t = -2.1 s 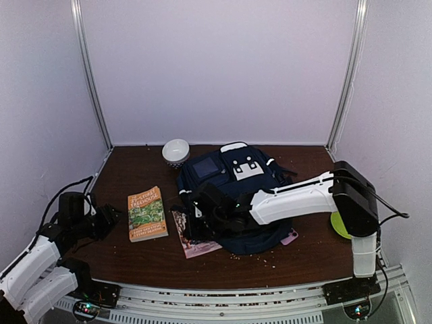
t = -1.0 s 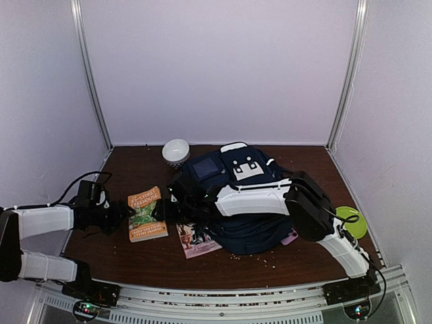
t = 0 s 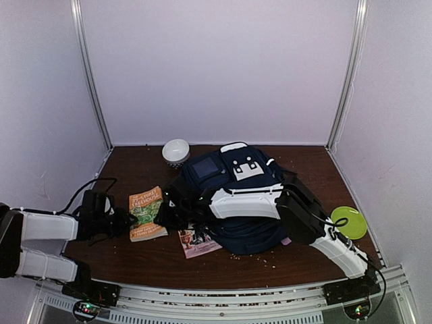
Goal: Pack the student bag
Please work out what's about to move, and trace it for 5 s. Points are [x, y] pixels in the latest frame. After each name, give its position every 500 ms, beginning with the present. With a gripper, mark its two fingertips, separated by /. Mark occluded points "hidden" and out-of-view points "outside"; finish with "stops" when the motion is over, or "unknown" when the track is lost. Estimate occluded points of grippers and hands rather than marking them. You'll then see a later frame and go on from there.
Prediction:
orange Treehouse book: [148, 214] [147, 217] [161, 178] [199, 179] [205, 170] [201, 166] [189, 160] [183, 150] [182, 144] [178, 134] [216, 135]
robot's left gripper: [131, 226]/[138, 219] [125, 225]/[135, 216] [106, 200]/[119, 185] [137, 175]/[145, 164] [169, 171]/[176, 163] [185, 168]/[188, 161] [186, 162]/[186, 160] [177, 147]/[176, 146] [173, 136]/[171, 135] [170, 130]/[167, 129] [171, 137]/[167, 134]
robot's right gripper: [156, 222]/[164, 224] [156, 220]/[161, 222] [168, 183]/[173, 185] [217, 192]/[221, 193] [226, 180]/[230, 181] [219, 181]/[223, 182] [222, 174]/[236, 175] [216, 168]/[227, 172] [206, 165]/[213, 173] [202, 156]/[201, 163] [219, 157]/[220, 160]

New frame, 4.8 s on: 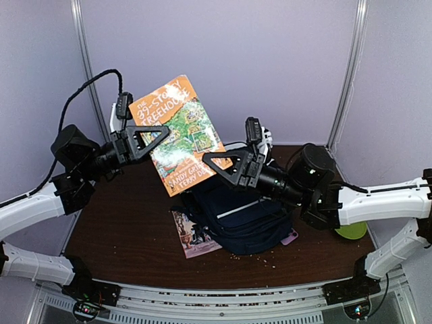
orange Treehouse book: [180, 136] [289, 131] [323, 178] [322, 178] [319, 178] [311, 185] [298, 197] [277, 197] [255, 189] [246, 185] hidden
navy backpack: [237, 198] [237, 198] [237, 198] [237, 197] [237, 195] [235, 192] [234, 188] [236, 187] [243, 191] [248, 197] [248, 195]
robot's left gripper: [172, 131]/[168, 129] [177, 166]/[198, 174] [236, 198]/[250, 226] [233, 201]/[243, 229] [237, 204]/[237, 206] [226, 167]/[227, 167] [238, 160]/[239, 160] [243, 161]/[245, 161] [245, 159]/[246, 159] [242, 164]/[244, 164] [240, 165]/[241, 165]
robot's right gripper: [205, 155]/[205, 157] [301, 153]/[304, 155] [333, 195]/[337, 196] [331, 195]/[334, 197] [330, 193]/[334, 195] [319, 199]/[321, 201] [311, 212]/[311, 216] [287, 211]/[288, 216] [263, 192]/[264, 196] [255, 185]/[256, 190] [248, 175]/[252, 184]

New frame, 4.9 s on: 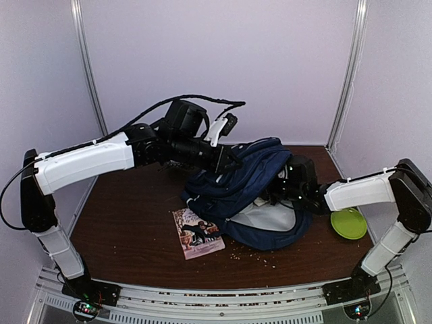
orange Treehouse book: hidden hidden hidden hidden hidden hidden hidden hidden [255, 182] [270, 185] hidden
navy backpack: [248, 195] [248, 196] [247, 198] [247, 199] [248, 198] [248, 199] [251, 201] [250, 196] [259, 197] [275, 203] [272, 194]
robot's left gripper: [240, 165]/[241, 165] [240, 164]/[241, 164] [241, 164]/[242, 164] [241, 167]/[242, 167] [237, 163]/[238, 164] [238, 165]/[239, 165] [241, 169]/[242, 169] [229, 156]/[230, 156] [236, 153]/[237, 153] [259, 161]/[260, 161] [258, 146]/[259, 146]
robot's right gripper: [249, 178]/[251, 184] [256, 177]/[263, 192] [251, 187]/[257, 201] [250, 185]/[251, 190] [253, 187]/[255, 190] [249, 193]/[251, 196] [243, 185]/[245, 188] [250, 171]/[259, 186] [276, 183]/[288, 194] [273, 197]/[285, 206] [258, 199]/[271, 205]

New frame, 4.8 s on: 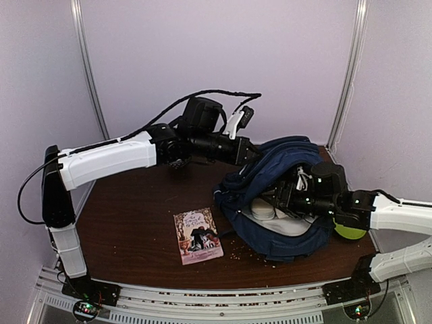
navy backpack: [276, 199] [265, 187] [254, 174] [251, 188] [252, 195] stops
robot's left gripper: [259, 154]/[260, 155] [251, 138]/[252, 138] [231, 128]/[232, 128] [232, 151]/[235, 153] [198, 154]/[221, 163] [157, 223]/[182, 224] [166, 232]/[184, 229] [169, 237]/[182, 234] [173, 240]/[185, 238] [179, 240]/[183, 240] [169, 233]/[179, 230]
robot's right gripper: [258, 194]/[270, 202] [280, 192]/[290, 196] [307, 183]/[319, 189] [294, 209]/[308, 214] [289, 211]/[302, 216] [263, 235]/[277, 233] [208, 254]/[224, 248] [207, 249]/[225, 247] [208, 251]/[226, 249] [208, 247]/[218, 246] [211, 246]/[215, 246]

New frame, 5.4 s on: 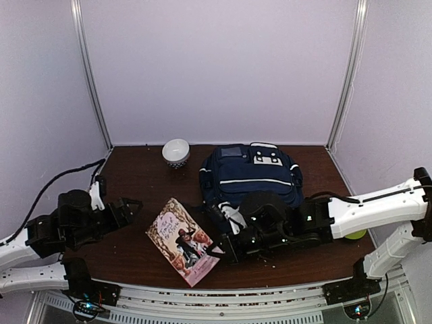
pink Shakespeare book: [185, 242] [202, 190] [207, 180] [207, 179] [206, 176] [211, 174] [212, 172] [209, 166] [212, 167] [215, 163] [219, 161]
robot's left gripper: [125, 212]/[142, 203] [139, 189]/[148, 188] [179, 182]/[186, 184] [202, 172]/[202, 173] [198, 169]/[197, 169] [203, 163]/[202, 164] [202, 161]/[202, 161] [200, 156]/[200, 156] [205, 158]/[205, 158] [206, 153]/[206, 153] [206, 152]/[205, 152]
robot's right gripper: [208, 249]/[210, 248] [231, 202]/[233, 201] [236, 200]/[238, 199] [237, 206]/[241, 203] [252, 194]/[257, 189] [246, 203]/[237, 200] [246, 202]/[246, 202] [243, 205]/[243, 204] [250, 203]/[250, 203] [246, 188]/[247, 191] [249, 181]/[248, 183]

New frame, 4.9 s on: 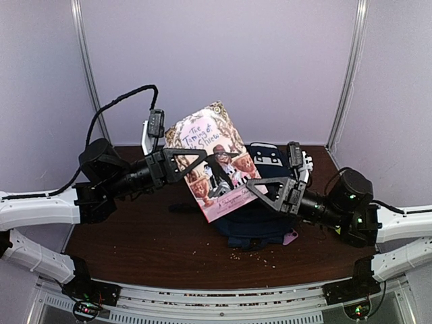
pink Shakespeare book: [215, 162] [245, 157] [306, 171] [311, 180] [311, 183] [312, 184] [310, 186] [292, 198] [263, 223] [272, 199] [270, 190]
robot's left gripper: [205, 152]/[205, 152] [203, 161]/[213, 165] [216, 180]/[234, 208] [241, 184]/[246, 216] [254, 175]/[257, 206] [256, 188]/[258, 206] [258, 191]/[258, 193] [243, 158]/[243, 159] [243, 147]/[244, 148] [254, 149]/[255, 150] [259, 150]/[260, 151]
robot's right gripper: [248, 182]/[247, 184] [275, 176]/[276, 176] [325, 191]/[326, 191] [327, 196]/[328, 196] [327, 199]/[328, 199] [330, 200]/[331, 200] [328, 201]/[329, 202] [318, 203]/[319, 203] [285, 236]/[285, 236] [294, 210]/[294, 211] [287, 200]/[287, 201]

